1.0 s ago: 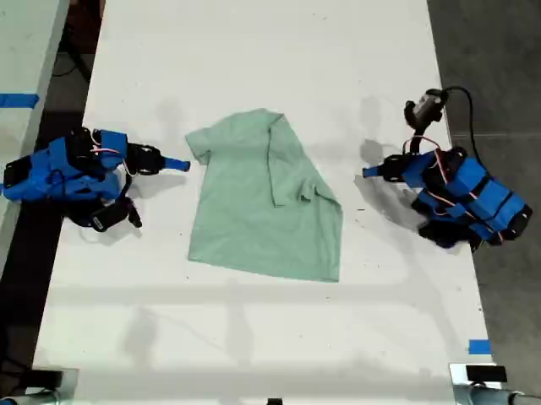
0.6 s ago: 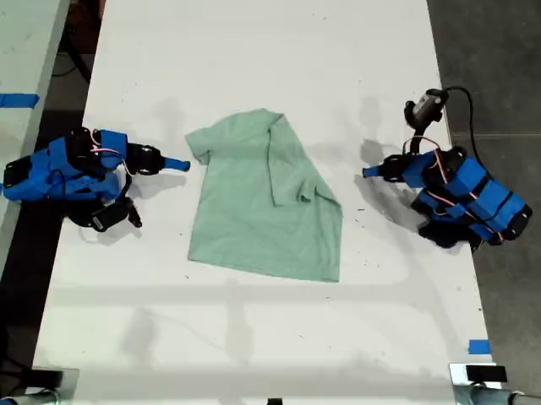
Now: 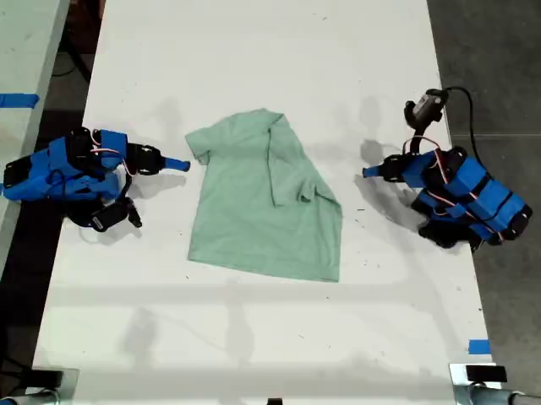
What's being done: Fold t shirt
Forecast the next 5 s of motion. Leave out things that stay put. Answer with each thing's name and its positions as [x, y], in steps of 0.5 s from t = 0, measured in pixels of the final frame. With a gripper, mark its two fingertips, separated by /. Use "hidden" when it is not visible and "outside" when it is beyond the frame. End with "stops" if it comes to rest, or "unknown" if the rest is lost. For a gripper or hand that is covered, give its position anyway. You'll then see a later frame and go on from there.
robot's left gripper: [189, 166]/[189, 167] [189, 166]/[189, 167] [189, 166]/[189, 167] [189, 166]/[189, 167] [189, 166]/[189, 167] [189, 166]/[189, 167] [189, 166]/[189, 167] [189, 166]/[189, 167] [189, 190]/[192, 188] [189, 182]/[190, 181] [185, 149]/[190, 145]

